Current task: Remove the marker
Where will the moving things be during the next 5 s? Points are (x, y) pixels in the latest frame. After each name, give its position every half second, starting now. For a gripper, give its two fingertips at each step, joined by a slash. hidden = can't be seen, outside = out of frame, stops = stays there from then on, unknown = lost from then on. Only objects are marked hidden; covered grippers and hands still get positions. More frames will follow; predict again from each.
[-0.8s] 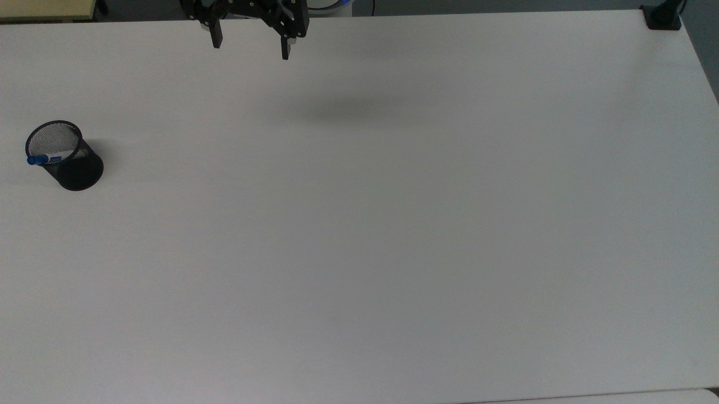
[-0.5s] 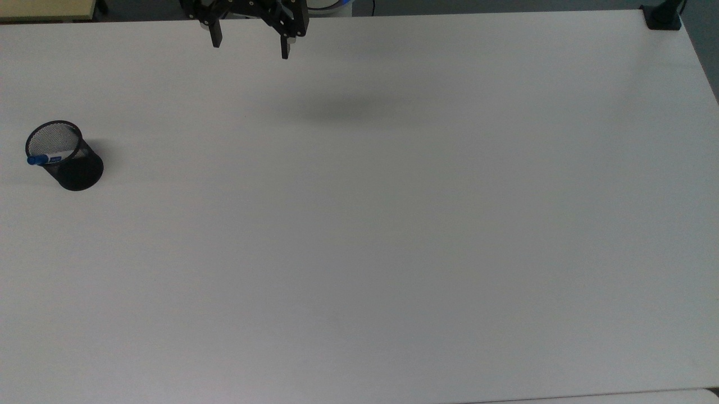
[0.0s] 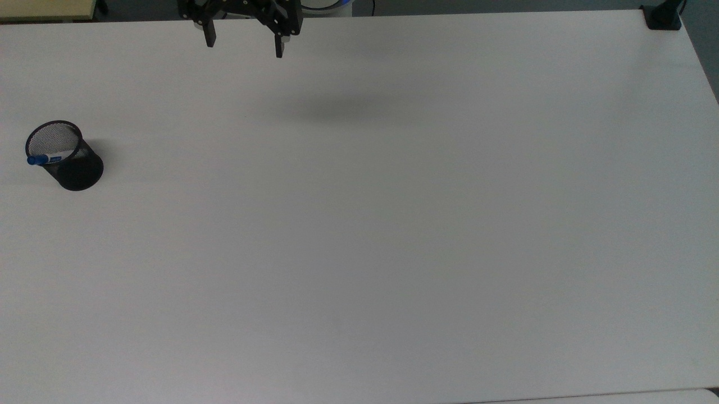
blue and white marker: (57, 157) (57, 157) (57, 157) (55, 156) (45, 134) (130, 88) (246, 112) hidden (291, 158) (286, 157) (283, 157)
gripper: (216, 46)/(278, 56) (96, 54)/(158, 63) (21, 123)/(73, 143) (31, 169)/(51, 179) outside/(1, 156) (111, 91)/(122, 93) (267, 163)/(276, 164) (279, 186)/(288, 187) (266, 182)/(303, 189) (237, 115)/(292, 128) (210, 21)/(268, 36)

